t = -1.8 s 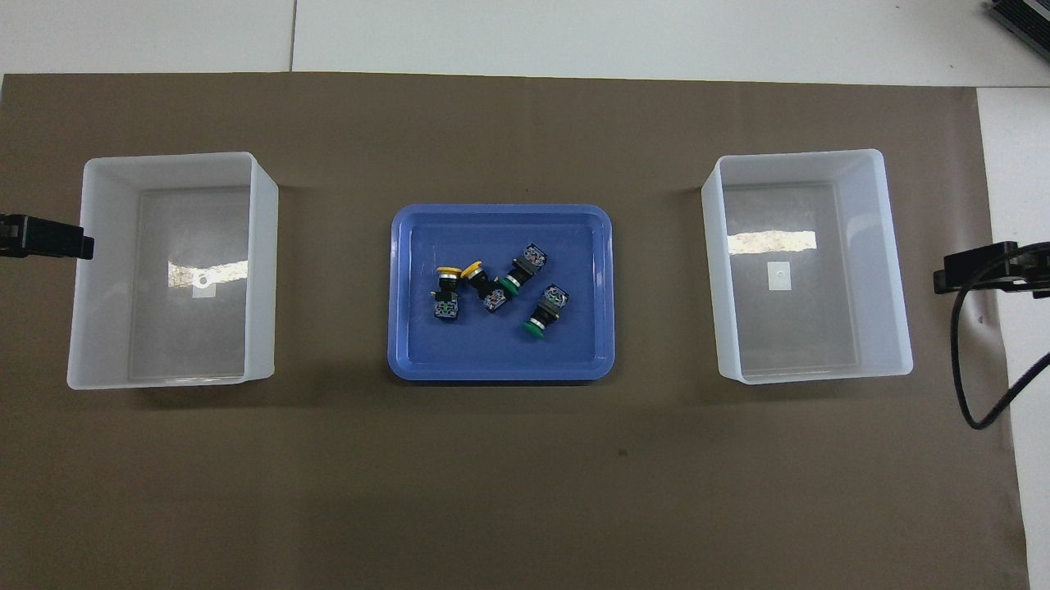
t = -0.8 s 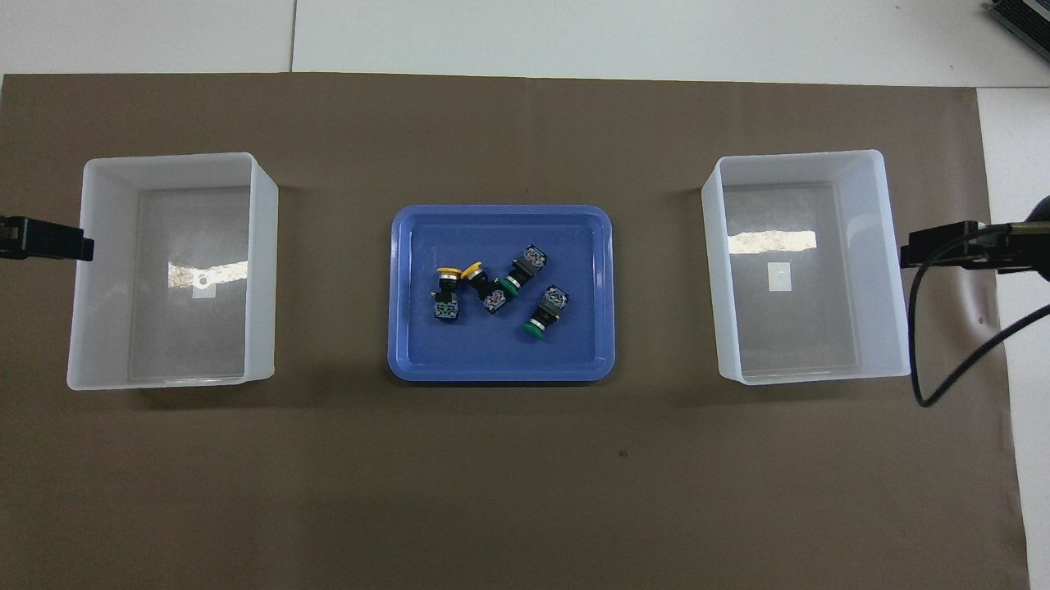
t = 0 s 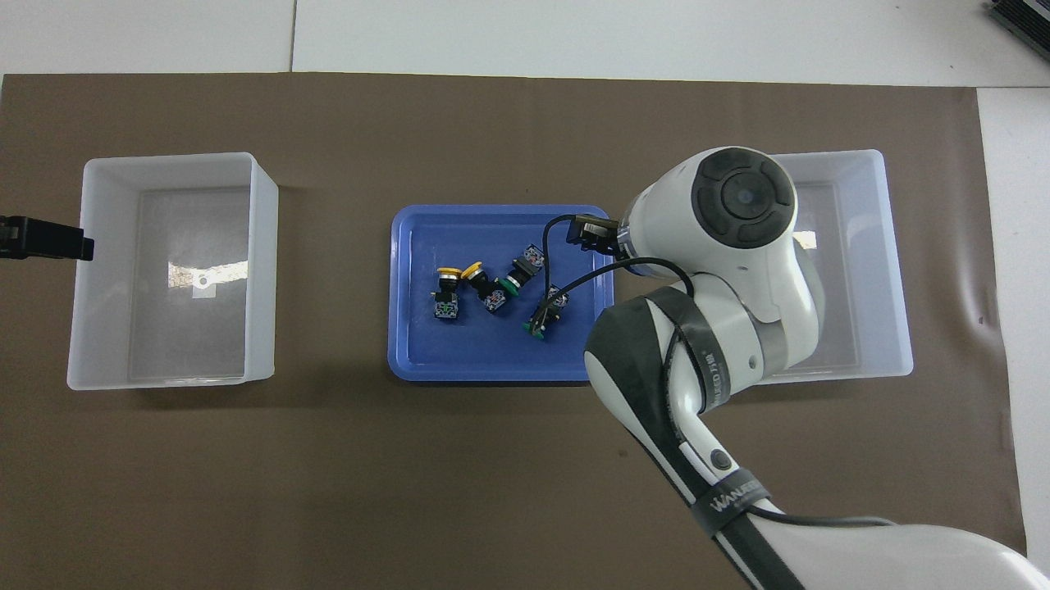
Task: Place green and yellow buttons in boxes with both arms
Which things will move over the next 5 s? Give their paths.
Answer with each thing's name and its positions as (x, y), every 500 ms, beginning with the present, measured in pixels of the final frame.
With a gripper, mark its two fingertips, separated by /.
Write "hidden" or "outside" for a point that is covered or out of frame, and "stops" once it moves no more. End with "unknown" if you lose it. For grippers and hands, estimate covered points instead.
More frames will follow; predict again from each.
green push button: (546, 310) (546, 310) (546, 310) (546, 310) (546, 310) (548, 310) (566, 298) (657, 255) (763, 231) (820, 239) (800, 248)
robot's left gripper: (80, 246)/outside (80, 246)/outside (81, 246)/outside (81, 246)/outside (81, 246)/outside (82, 247)/outside (83, 247)/outside (79, 247)/outside (80, 255)/outside (165, 248)/(81, 238) (333, 272)/(264, 265)
robot's right gripper: (658, 258)/(593, 240) (619, 301)/(561, 284) (594, 312)/(539, 295) (584, 314)/(530, 298) (579, 316)/(533, 302) (575, 315)/(537, 304) (560, 308)/(538, 301) (622, 262)/(597, 252) (798, 231)/(771, 228) (834, 239)/(809, 238) (810, 247)/(784, 245)

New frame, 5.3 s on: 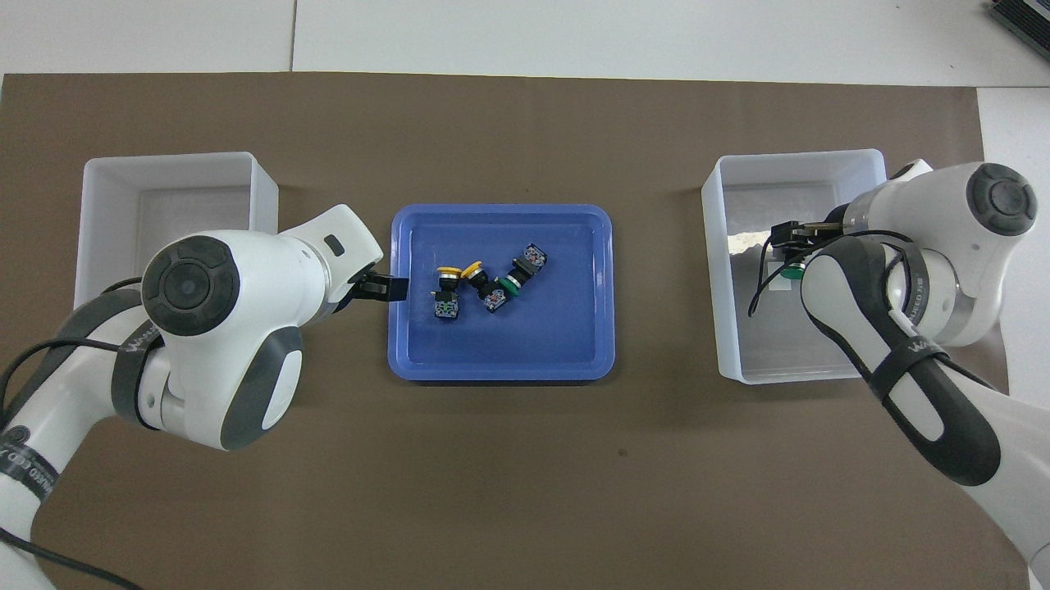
green push button: (523, 269) (523, 269) (523, 269) (523, 269) (523, 269) (523, 269) (524, 269) (540, 256) (629, 224) (753, 240) (787, 296)
yellow push button: (446, 293) (446, 293) (446, 293) (441, 284) (426, 259) (290, 207) (185, 182) (175, 199) (175, 222) (191, 236) (206, 245)
robot's left gripper: (390, 281)/(326, 272) (439, 289)/(381, 280) (463, 297)/(409, 289) (452, 292)/(427, 289) (427, 259)/(402, 259) (292, 204)/(266, 211) (180, 183)/(153, 191) (180, 202)/(153, 209) (181, 225)/(154, 229) (193, 237)/(167, 239) (205, 238)/(155, 243)
robot's right gripper: (823, 243)/(777, 241) (822, 226)/(762, 215) (707, 249)/(651, 221) (636, 259)/(582, 229) (575, 270)/(525, 242) (555, 276)/(505, 250) (541, 278)/(509, 262) (543, 267)/(519, 255) (655, 223)/(627, 209) (786, 243)/(756, 241) (801, 292)/(774, 295)

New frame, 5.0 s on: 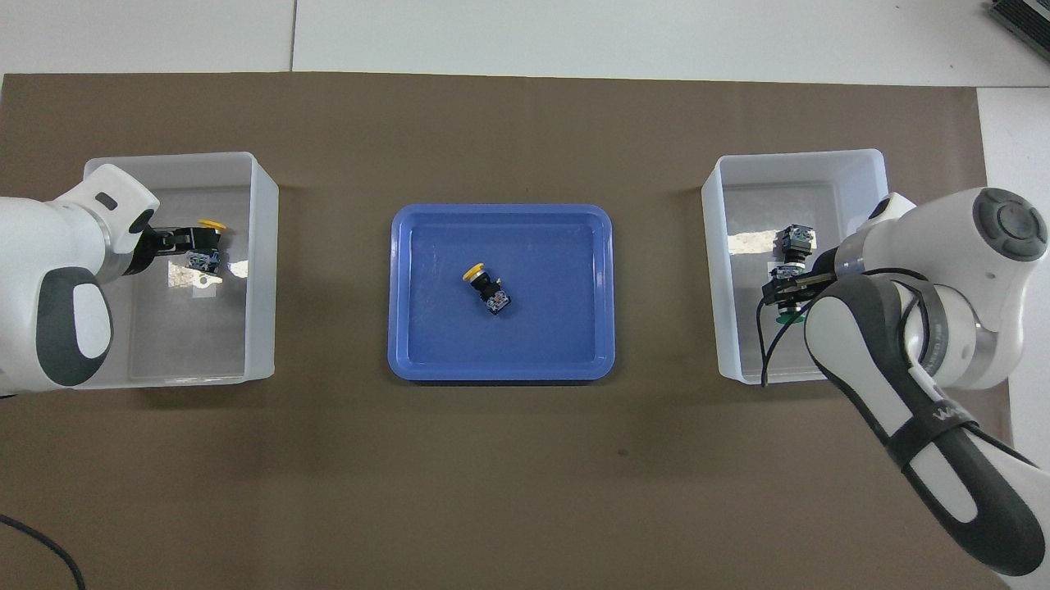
green push button: (789, 300) (768, 302) stops
yellow push button: (486, 288) (486, 288) (486, 288) (486, 288) (486, 288) (483, 283) (479, 273) (353, 219) (222, 198) (148, 200) (141, 221)
robot's left gripper: (205, 238)/(152, 243) (199, 217)/(132, 222) (357, 221)/(291, 233) (464, 257)/(405, 282) (505, 275)/(452, 300) (513, 277)/(471, 298) (493, 279)/(471, 291) (375, 220)/(349, 231) (218, 207)/(188, 208) (170, 208)/(139, 207) (152, 230)/(123, 228)
robot's right gripper: (798, 293)/(771, 297) (796, 290)/(755, 296) (859, 235)/(795, 234) (998, 231)/(917, 218) outside/(969, 257) (1048, 282)/(959, 268) (1032, 279)/(941, 268) (1034, 282)/(942, 271) (1024, 284)/(931, 279) stops

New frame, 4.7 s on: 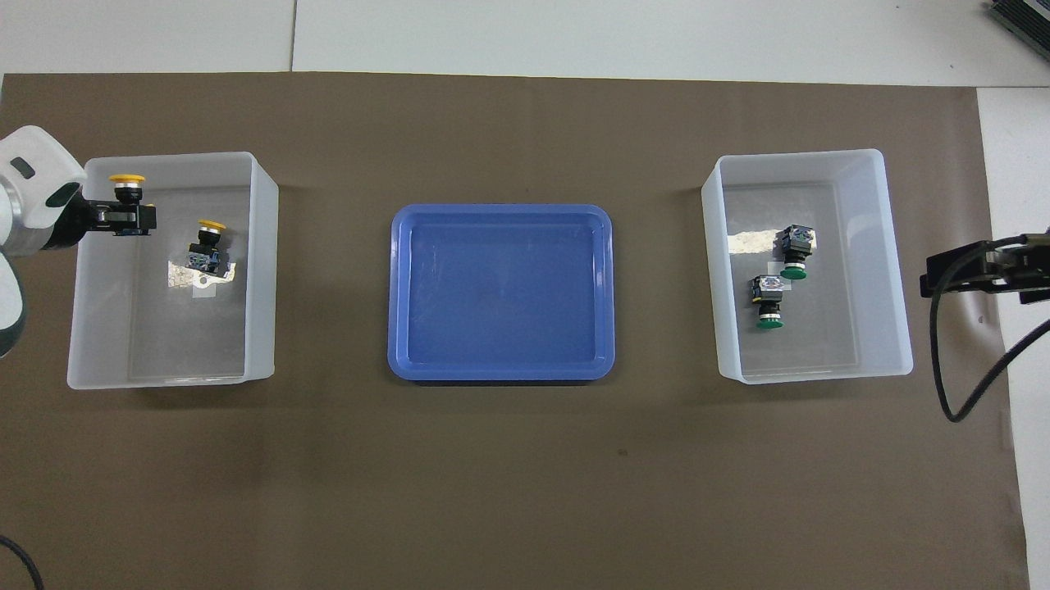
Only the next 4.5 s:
yellow push button: (128, 205) (153, 236) (168, 242) stops
robot's left gripper: (147, 215)/(116, 214) (166, 244)/(139, 241) (189, 250)/(140, 245) (160, 232)/(95, 225) (200, 243)/(126, 234) (175, 225)/(87, 216) (139, 230)/(44, 222) (139, 240)/(44, 233) (132, 253)/(38, 247) (134, 257)/(40, 251)

